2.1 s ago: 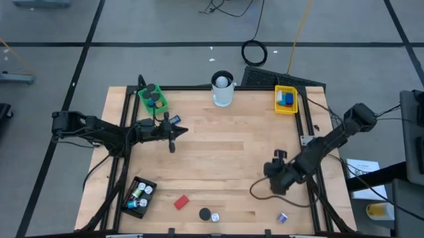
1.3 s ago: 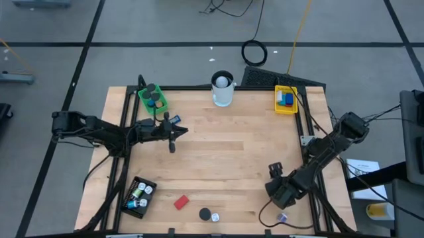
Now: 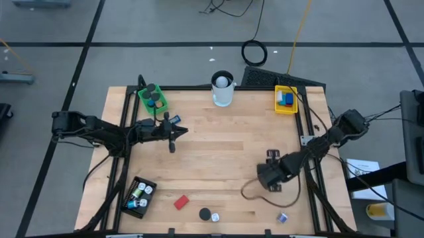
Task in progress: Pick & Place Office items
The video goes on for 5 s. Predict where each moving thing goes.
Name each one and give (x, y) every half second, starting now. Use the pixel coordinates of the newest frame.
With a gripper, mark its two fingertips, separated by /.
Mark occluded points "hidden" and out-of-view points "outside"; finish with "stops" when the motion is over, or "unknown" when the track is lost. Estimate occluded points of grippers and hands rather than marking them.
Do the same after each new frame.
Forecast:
robot's right gripper: (268, 175)/(268, 168) (267, 140)/(271, 135) (264, 136)/(270, 131) (265, 137)/(273, 129) (267, 141)/(274, 135) (268, 137)/(272, 133) (275, 107)/(280, 104) (279, 101)/(285, 100) (280, 102)/(286, 101) (279, 105)/(284, 105) (278, 107)/(285, 106)

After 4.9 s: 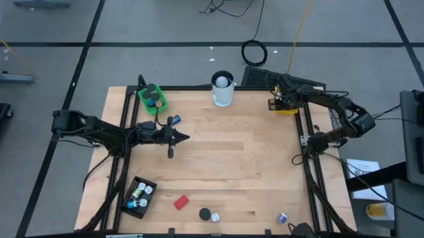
blue block: (174, 120) (174, 120) (174, 120) (174, 120) (174, 120) hidden hidden (174, 120) (175, 121) (178, 123) (192, 132)
robot's left gripper: (190, 137)/(190, 137) (190, 137)/(190, 137) (190, 137)/(190, 138) (190, 135)/(190, 136) (188, 128)/(190, 132) (184, 126)/(185, 129) (178, 121)/(181, 126) (173, 118)/(178, 126) (173, 120)/(178, 127) (175, 124)/(177, 129) (192, 126)/(194, 132)
robot's right gripper: (278, 107)/(285, 106) (278, 105)/(285, 104) (262, 100)/(262, 99) (254, 111)/(254, 111) (254, 112)/(254, 111) (252, 115)/(252, 115) stops

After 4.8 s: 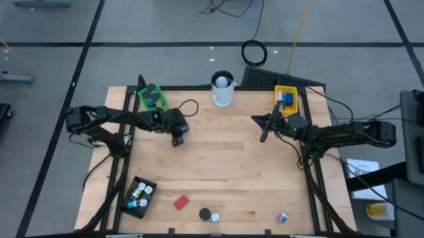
blue block: (182, 130) (210, 137) (234, 142) (237, 142) (237, 142) (237, 142) (237, 142) (237, 142) (235, 142) (235, 140) hidden
robot's left gripper: (180, 126)/(182, 132) (213, 133)/(214, 138) (233, 139)/(232, 145) (234, 136)/(233, 146) (214, 146)/(214, 148) (204, 139)/(204, 140) stops
robot's right gripper: (251, 116)/(251, 116) (251, 116)/(251, 116) (251, 116)/(251, 116) (251, 117)/(251, 117) (251, 119)/(251, 119) (245, 124)/(246, 124) (239, 141)/(240, 135) (236, 147)/(238, 137) (236, 148)/(237, 139) (235, 144)/(236, 139) (260, 114)/(264, 110)

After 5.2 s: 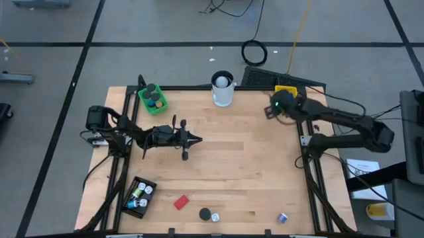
robot's left gripper: (203, 139)/(203, 140) (203, 139)/(203, 140) (203, 139)/(203, 140) (204, 139)/(204, 140) (203, 141)/(203, 142) (202, 141)/(203, 142) (202, 141)/(202, 143) (202, 146)/(202, 147) stops
robot's right gripper: (274, 105)/(281, 103) (280, 104)/(287, 103) (279, 106)/(286, 105) (273, 104)/(282, 102) (253, 119)/(253, 119) (244, 152)/(244, 152) (231, 192)/(230, 188) (221, 221)/(218, 208) (217, 220)/(215, 208) (216, 221)/(214, 211) (217, 220)/(215, 214)

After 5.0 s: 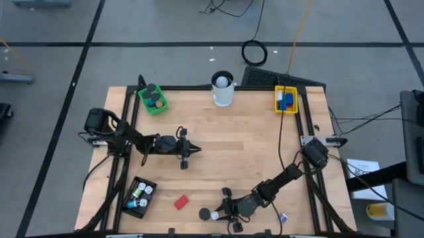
white-topped thread spool: (215, 216) (221, 181) (201, 173) (198, 171) (199, 171) (199, 171) (199, 171) (199, 170) (191, 173) (171, 186) (158, 196)
robot's left gripper: (202, 149)/(202, 150) (201, 149)/(201, 150) (191, 148)/(192, 149) (191, 150)/(192, 151) (195, 157)/(194, 158) (199, 163)/(198, 170) (202, 162)/(200, 177) (203, 166)/(202, 175) (202, 168)/(201, 174) (178, 184)/(176, 191) (158, 203)/(155, 210)
robot's right gripper: (217, 220)/(215, 214) (222, 186)/(222, 180) (200, 175)/(200, 170) (198, 175)/(198, 164) (226, 160)/(227, 156) (236, 155)/(236, 154) stops

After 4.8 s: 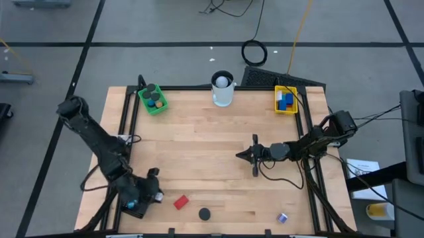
robot's left gripper: (166, 195)/(163, 202) (147, 203)/(145, 210) (141, 208)/(139, 215) (141, 205)/(140, 214) (146, 202)/(144, 212) (176, 184)/(175, 185) (183, 178)/(183, 179) (183, 192)/(183, 194) (181, 193)/(185, 206) (178, 194)/(184, 208) (176, 196)/(178, 203)

